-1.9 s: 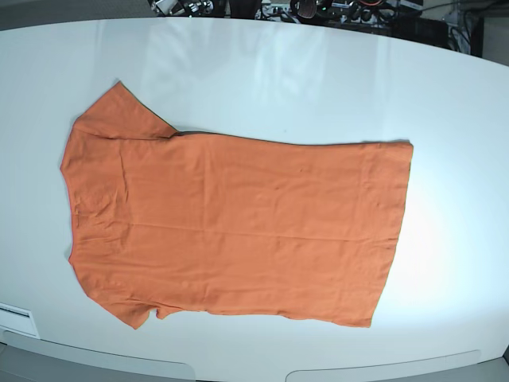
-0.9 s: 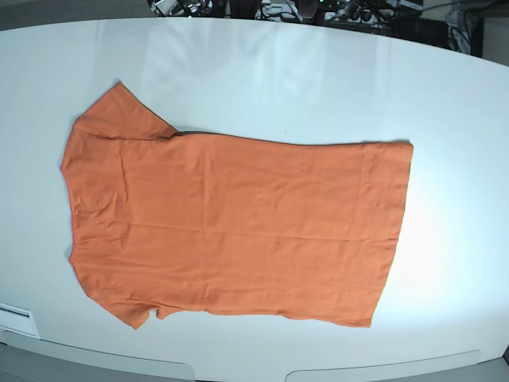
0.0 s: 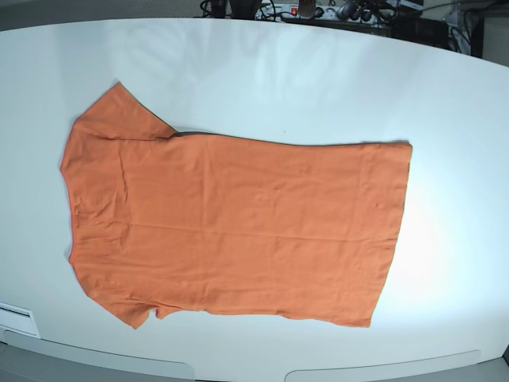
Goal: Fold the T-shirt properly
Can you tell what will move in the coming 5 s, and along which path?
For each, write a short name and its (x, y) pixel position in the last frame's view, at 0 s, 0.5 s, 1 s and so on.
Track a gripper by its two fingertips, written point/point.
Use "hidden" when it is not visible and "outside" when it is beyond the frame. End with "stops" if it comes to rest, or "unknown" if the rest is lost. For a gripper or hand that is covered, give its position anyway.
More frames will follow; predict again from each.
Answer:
orange T-shirt: (228, 220) (228, 220) (228, 220) (228, 220) (228, 220) (228, 220) (228, 221) (227, 221) (227, 223) (223, 215) (212, 177)
robot's left gripper: outside (376, 13)/(376, 13) (408, 87)/(408, 87) (423, 125)/(419, 114) (400, 153)/(396, 125) (386, 161)/(385, 134) (383, 153)/(383, 152) (383, 153)/(383, 152) (383, 153)/(383, 152) (384, 151)/(384, 149) (379, 109)/(379, 108)
robot's right gripper: outside outside (100, 39)/(98, 40) (124, 65)/(123, 66) (165, 45)/(163, 46) (152, 71)/(151, 72) (159, 76)/(139, 91) (151, 88)/(132, 102) (147, 90)/(129, 103) (125, 100)/(123, 101) (95, 67)/(93, 68)

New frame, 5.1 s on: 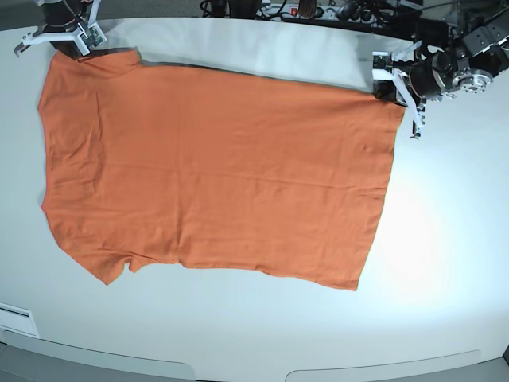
orange T-shirt: (209, 168) (206, 132) (207, 129) (203, 144) (201, 155) (202, 160) (202, 162) (202, 162) (202, 156) (199, 136) (194, 109)
robot's left gripper: (383, 105)/(383, 104) (385, 71)/(385, 70) (391, 65)/(391, 64) (374, 115)/(374, 114) (368, 153)/(368, 152) (367, 174)/(366, 173) (369, 179)/(361, 163) (360, 177)/(359, 177) (336, 139)/(336, 138) (331, 95)/(331, 94) (330, 87)/(330, 86)
robot's right gripper: (93, 56)/(90, 58) (90, 20)/(88, 21) (85, 28)/(82, 30) (75, 76)/(73, 78) (91, 106)/(89, 107) (90, 122)/(87, 123) (91, 132)/(68, 140) (88, 129)/(87, 130) (99, 108)/(98, 108) (90, 60)/(89, 60) (74, 56)/(73, 56)

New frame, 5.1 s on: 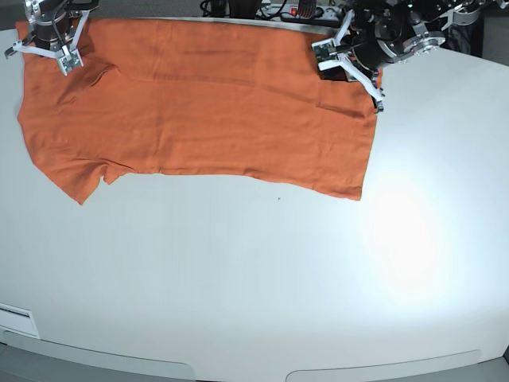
orange T-shirt: (193, 103) (193, 103) (193, 103) (193, 103) (194, 103) (194, 103) (194, 103) (195, 106) (199, 119) (203, 131) (207, 164)
robot's left gripper: (325, 86)/(325, 85) (354, 153)/(353, 152) (393, 204)/(392, 204) (352, 196)/(337, 191) (320, 180)/(319, 180) (324, 183)/(323, 182) (325, 183)/(324, 182) (325, 183)/(324, 182) (325, 183)/(324, 183) (332, 204)/(331, 203) (334, 238)/(333, 238)
robot's right gripper: (74, 58)/(73, 59) (75, 85)/(73, 86) (75, 86)/(73, 86) (75, 86)/(73, 87) (79, 91)/(76, 92) (88, 171)/(63, 176) (92, 207)/(75, 206) (103, 191)/(91, 188) (103, 182)/(96, 180) (91, 211)/(89, 210) (88, 242)/(86, 242)

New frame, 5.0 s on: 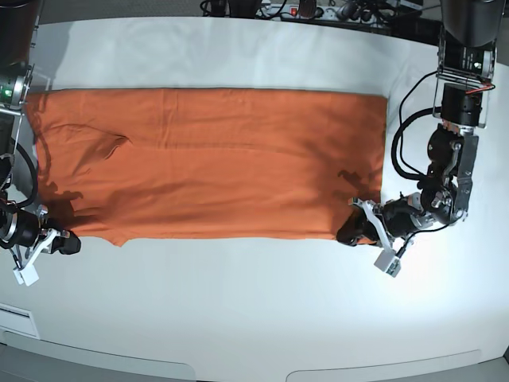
orange T-shirt: (207, 164) (204, 149) (202, 142) (201, 138) (200, 133) stops
robot's left gripper: (334, 238)/(333, 238) (330, 199)/(329, 199) (339, 187)/(339, 186) (340, 164)/(340, 163) (346, 157)/(338, 147) (369, 163)/(369, 163) (381, 187)/(381, 187) (368, 167)/(368, 166) (366, 157)/(366, 156) (376, 157)/(376, 157) (381, 136)/(381, 136)
robot's right gripper: (88, 242)/(86, 242) (93, 207)/(92, 208) (86, 189)/(84, 189) (86, 179)/(84, 180) (92, 167)/(78, 175) (86, 161)/(86, 161) (106, 153)/(105, 154) (87, 155)/(87, 156) stops

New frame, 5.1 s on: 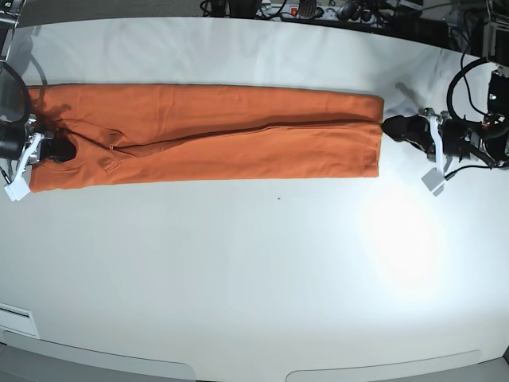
orange T-shirt: (201, 133) (201, 133) (202, 133) (203, 137) (202, 151) (195, 162) (205, 162) (213, 162) stops
robot's left gripper: (384, 136)/(384, 136) (397, 148)/(384, 134) (374, 138)/(374, 138) (357, 141)/(357, 141) (363, 169)/(363, 169) (338, 178)/(338, 178) (395, 202)/(381, 198) (405, 179)/(389, 177) (377, 182)/(363, 184) (356, 174)/(347, 174) (351, 176)/(350, 176)
robot's right gripper: (87, 154)/(87, 154) (89, 158)/(88, 158) (87, 147)/(86, 148) (93, 142)/(92, 142) (85, 152)/(84, 153) (77, 176)/(76, 177) (86, 181)/(85, 181) (87, 179)/(86, 180) (87, 179)/(86, 180) (89, 179)/(88, 179) (99, 162)/(98, 162)

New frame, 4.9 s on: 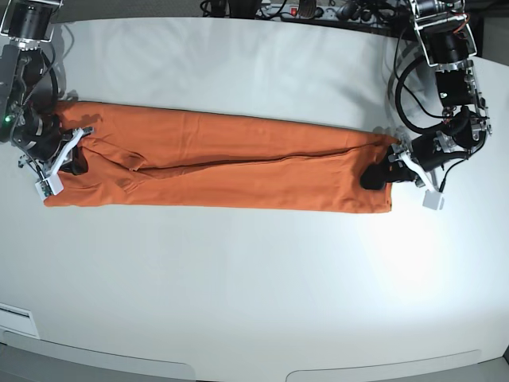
orange T-shirt: (212, 161) (204, 157) (203, 158) (175, 156) (166, 156) stops
robot's left gripper: (351, 175)/(350, 175) (341, 170)/(340, 170) (335, 186)/(333, 185) (252, 180)/(250, 178) (212, 182)/(211, 181) (215, 193)/(200, 178) (225, 180)/(225, 180) (254, 178)/(254, 177) stops
robot's right gripper: (98, 167)/(97, 168) (100, 155)/(99, 155) (100, 155)/(99, 155) (100, 153)/(99, 153) (101, 152)/(100, 153) (102, 153)/(101, 153) (102, 154)/(101, 154) (56, 201)/(42, 201) (70, 152)/(63, 145) (91, 148)/(87, 143) (96, 151)/(95, 150)

